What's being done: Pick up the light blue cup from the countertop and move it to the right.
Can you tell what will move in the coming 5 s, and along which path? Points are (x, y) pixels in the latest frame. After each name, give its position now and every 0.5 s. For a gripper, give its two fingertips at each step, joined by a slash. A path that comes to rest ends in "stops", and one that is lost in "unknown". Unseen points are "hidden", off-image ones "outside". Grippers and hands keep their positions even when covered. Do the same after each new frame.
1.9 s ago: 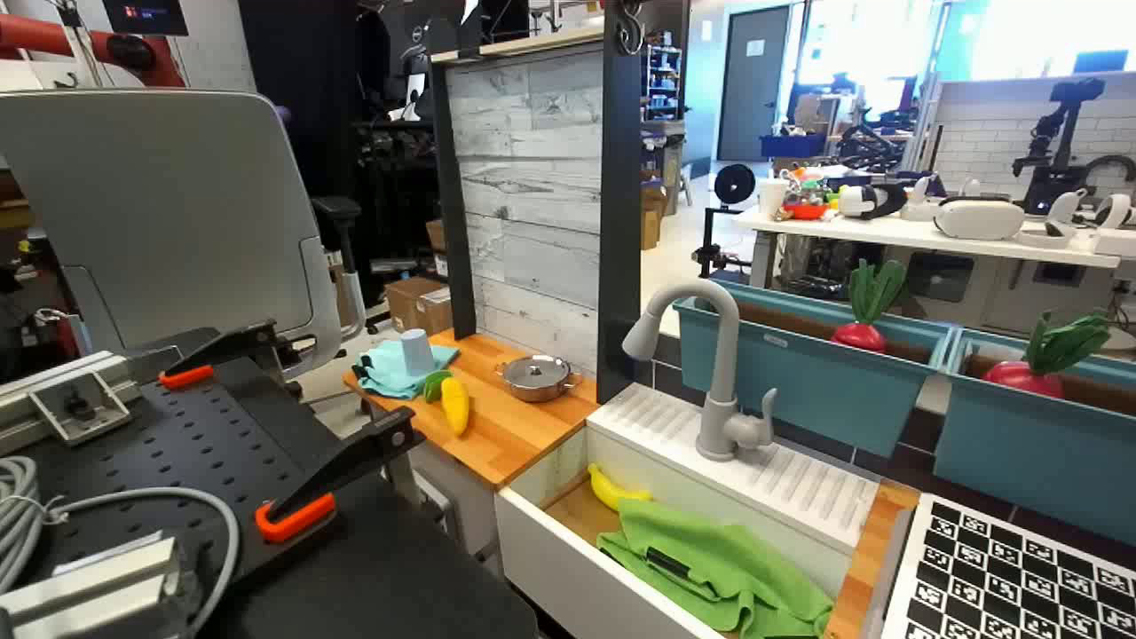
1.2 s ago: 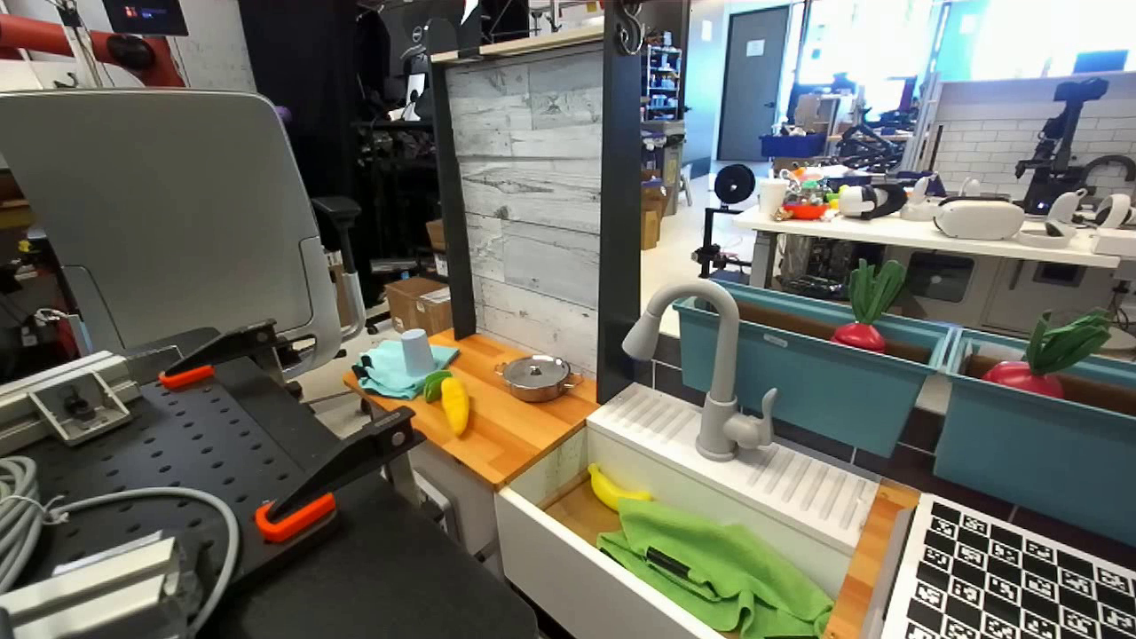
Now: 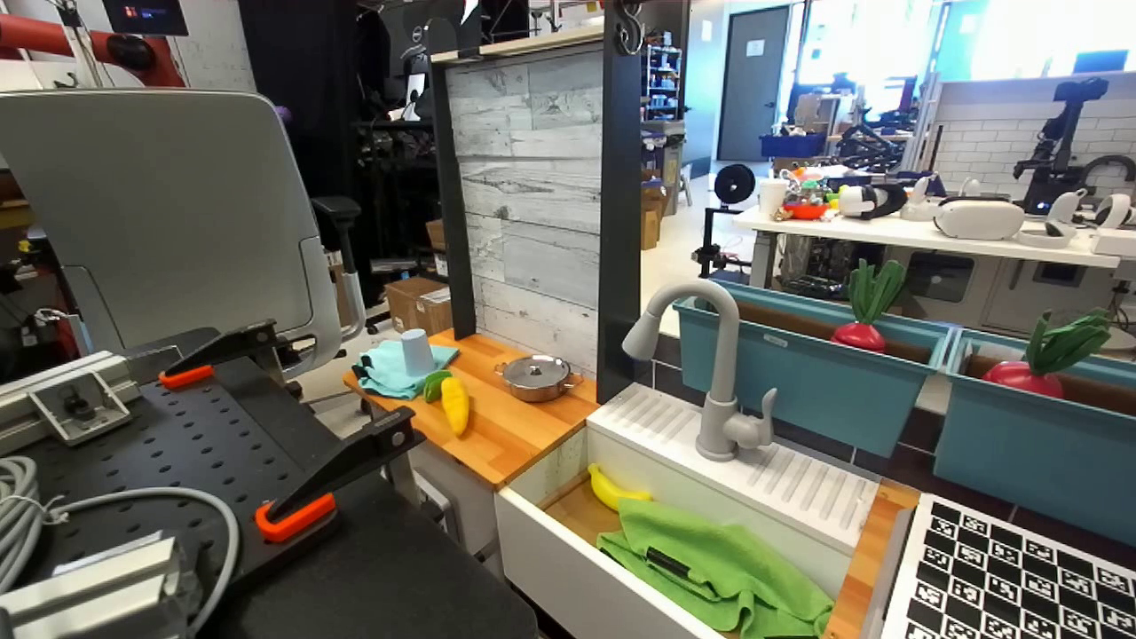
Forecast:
gripper: outside outside outside outside (287, 18)/(261, 73) (367, 129)/(333, 153) (373, 208)/(334, 216) (389, 263)/(350, 265) (412, 301)/(370, 300) (420, 316)/(377, 317) (427, 327)/(383, 332)

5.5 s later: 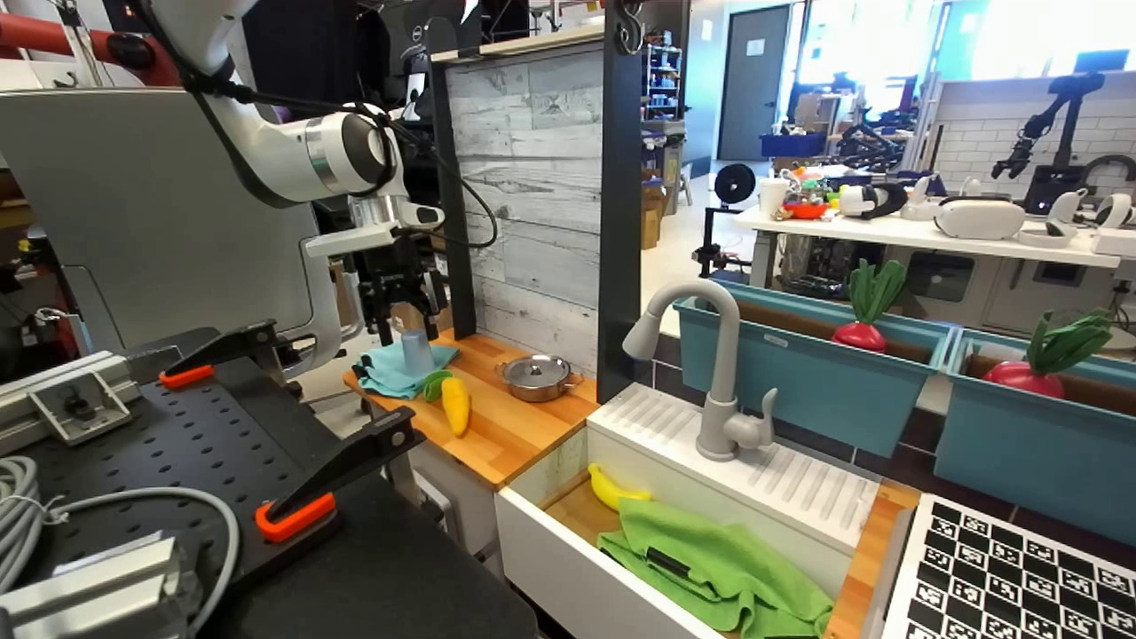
light blue cup: (417, 351) (417, 351) (419, 351) (434, 348) (474, 348) (481, 367) (491, 385) (506, 402) stops
gripper: (433, 338)/(390, 344) (429, 342)/(407, 345) (428, 339)/(405, 342) (442, 334)/(417, 337) (483, 337)/(457, 338) (498, 351)/(472, 350) (496, 381)/(473, 376) (512, 400)/(491, 393) (532, 395)/(493, 382) (535, 371)/(491, 359) (518, 329)/(470, 329)

